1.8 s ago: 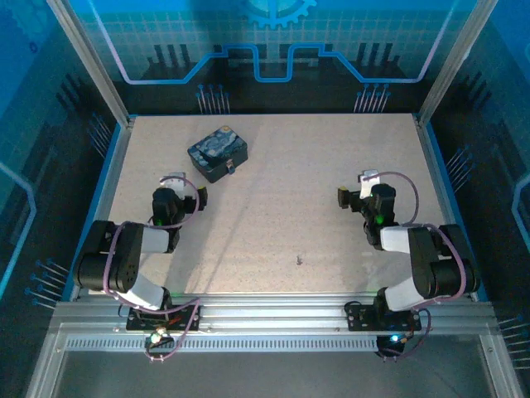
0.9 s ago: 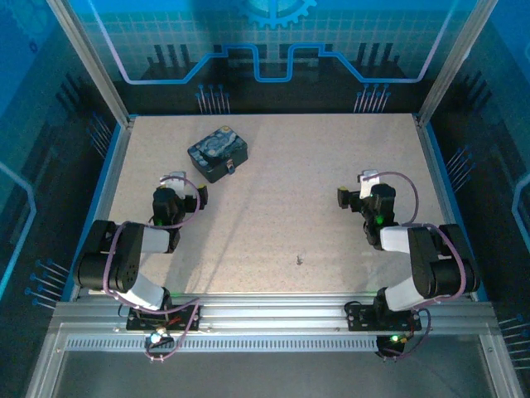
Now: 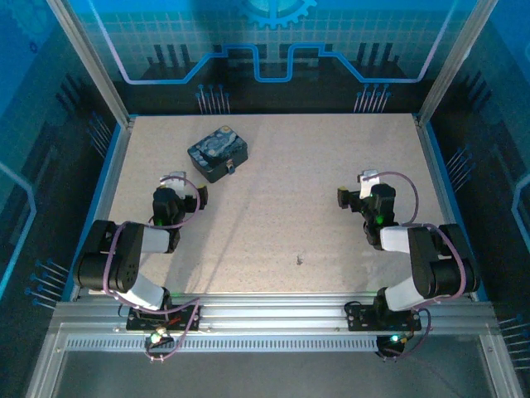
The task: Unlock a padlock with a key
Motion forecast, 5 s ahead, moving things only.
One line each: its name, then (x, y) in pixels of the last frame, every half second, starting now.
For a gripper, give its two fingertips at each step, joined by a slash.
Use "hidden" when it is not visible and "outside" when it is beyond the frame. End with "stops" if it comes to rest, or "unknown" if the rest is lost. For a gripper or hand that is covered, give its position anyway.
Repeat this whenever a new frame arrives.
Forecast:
robot's left gripper: (170, 184)/(198, 184) (166, 178)/(195, 177) (162, 166)/(190, 159) (203, 186)/(226, 179) (230, 205)/(250, 199) (244, 216)/(262, 210) stops
robot's right gripper: (348, 186)/(376, 186) (349, 184)/(378, 183) (353, 172)/(383, 173) (331, 192)/(358, 191) (308, 228)/(330, 220) (294, 250)/(312, 240) (295, 257)/(309, 250) (296, 261)/(306, 255) (297, 262)/(305, 257) (300, 259)/(304, 257) (300, 256)/(301, 256)

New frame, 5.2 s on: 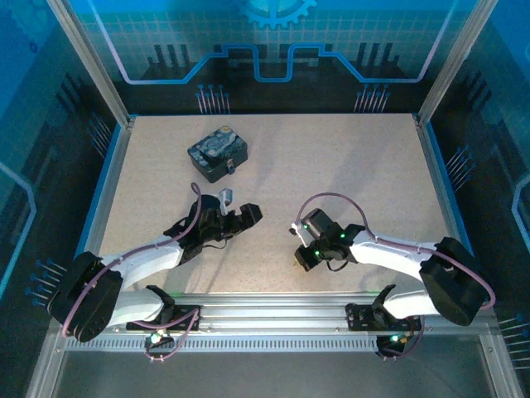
small silver key with ring: (296, 262) (284, 239) (272, 216) (265, 204) (266, 209) (267, 213) (268, 216) (270, 216) (271, 216) stops
robot's left gripper: (243, 220)/(261, 211) (250, 222)/(258, 202) (257, 218)/(254, 193) (274, 218)/(270, 200) (273, 214)/(268, 199) (271, 209)/(269, 203) (272, 210)/(271, 205) stops
robot's right gripper: (300, 255)/(301, 255) (292, 234)/(292, 233) (279, 208)/(279, 208) (266, 199)/(267, 199) (269, 207)/(270, 207) (270, 210)/(271, 210) (271, 209)/(271, 209) (272, 208)/(272, 208) (275, 208)/(275, 208) (277, 207)/(277, 207) (279, 208)/(280, 208)

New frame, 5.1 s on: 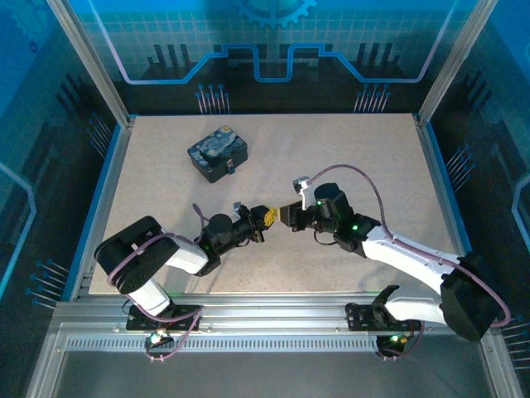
small silver key with ring: (275, 216) (267, 197) (263, 187) stops
robot's left gripper: (273, 207)/(273, 207) (261, 182)/(261, 182) (259, 173)/(259, 173) stops
robot's right gripper: (281, 207)/(284, 206) (291, 199)/(298, 197) (285, 190)/(288, 188) (269, 187)/(271, 185) (265, 185)/(266, 184) stops

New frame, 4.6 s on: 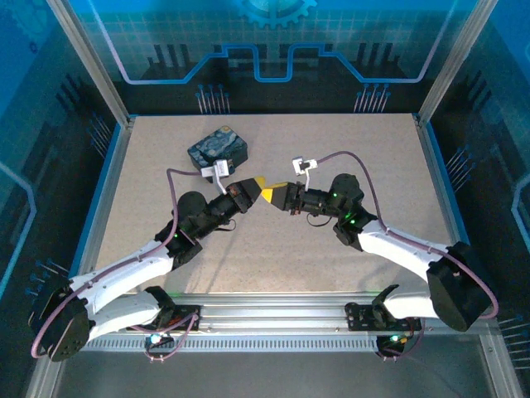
small silver key with ring: (263, 188) (263, 189) (267, 194) (276, 202) (285, 210) (288, 212) (289, 212) (291, 211) (293, 210) (298, 211) (306, 212)
blue patterned lock box: (218, 153) (218, 153) (218, 153) (218, 153) (218, 153) (218, 153) (218, 154) (218, 156) (218, 159) (226, 162) (247, 168)
robot's left gripper: (260, 176)/(260, 175) (259, 176)/(259, 176) (252, 179)/(258, 178) (225, 171)/(245, 164) (217, 154)/(244, 149) (226, 143)/(253, 139) (236, 136)/(261, 133) (238, 136)/(262, 135) (237, 140)/(262, 139) (242, 154)/(267, 155) (256, 174)/(283, 178)
robot's right gripper: (264, 188)/(265, 187) (264, 188)/(264, 188) (269, 192)/(269, 192) (283, 207)/(284, 207) (290, 211)/(291, 211) (293, 212)/(293, 212) (294, 213)/(295, 212) (295, 213)/(295, 212) (298, 211)/(298, 211) (302, 209)/(303, 209) (311, 213)/(311, 213)

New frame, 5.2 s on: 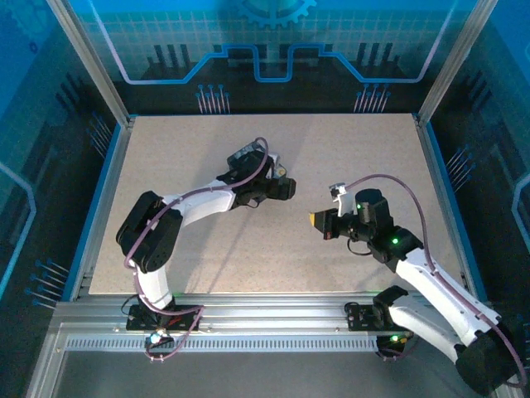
small silver key with ring: (309, 213) (321, 215) (324, 215) (321, 214) (309, 209) (292, 198) (284, 190) (280, 189) stops
blue patterned lock box: (256, 171) (270, 183) (276, 188) stops
robot's left gripper: (264, 180)/(290, 185) (282, 193)/(308, 200) (294, 195)/(320, 202) (282, 185)/(309, 192) (248, 195)/(274, 198) (242, 201)/(265, 202) (244, 203)/(265, 205) (246, 206)/(265, 207) (248, 206)/(267, 209) (251, 205)/(270, 209) (255, 205)/(271, 209)
robot's right gripper: (314, 214)/(315, 214) (329, 216)/(329, 216) (332, 217)/(332, 217) (329, 216)/(330, 216) (312, 209)/(313, 209) (294, 198)/(294, 198) (284, 186)/(284, 186) (280, 187)/(280, 187) (281, 191)/(281, 191) stops

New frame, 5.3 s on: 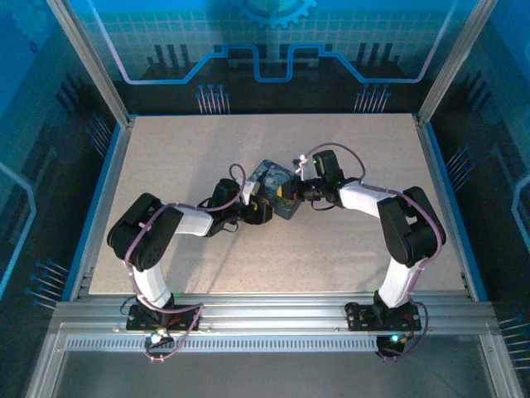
robot's left gripper: (258, 205)/(272, 209) (263, 206)/(275, 209) (266, 207)/(278, 209) (269, 208)/(279, 208) (271, 207)/(279, 206) (270, 206)/(279, 205) (269, 206)/(277, 203) (268, 205)/(274, 203) stops

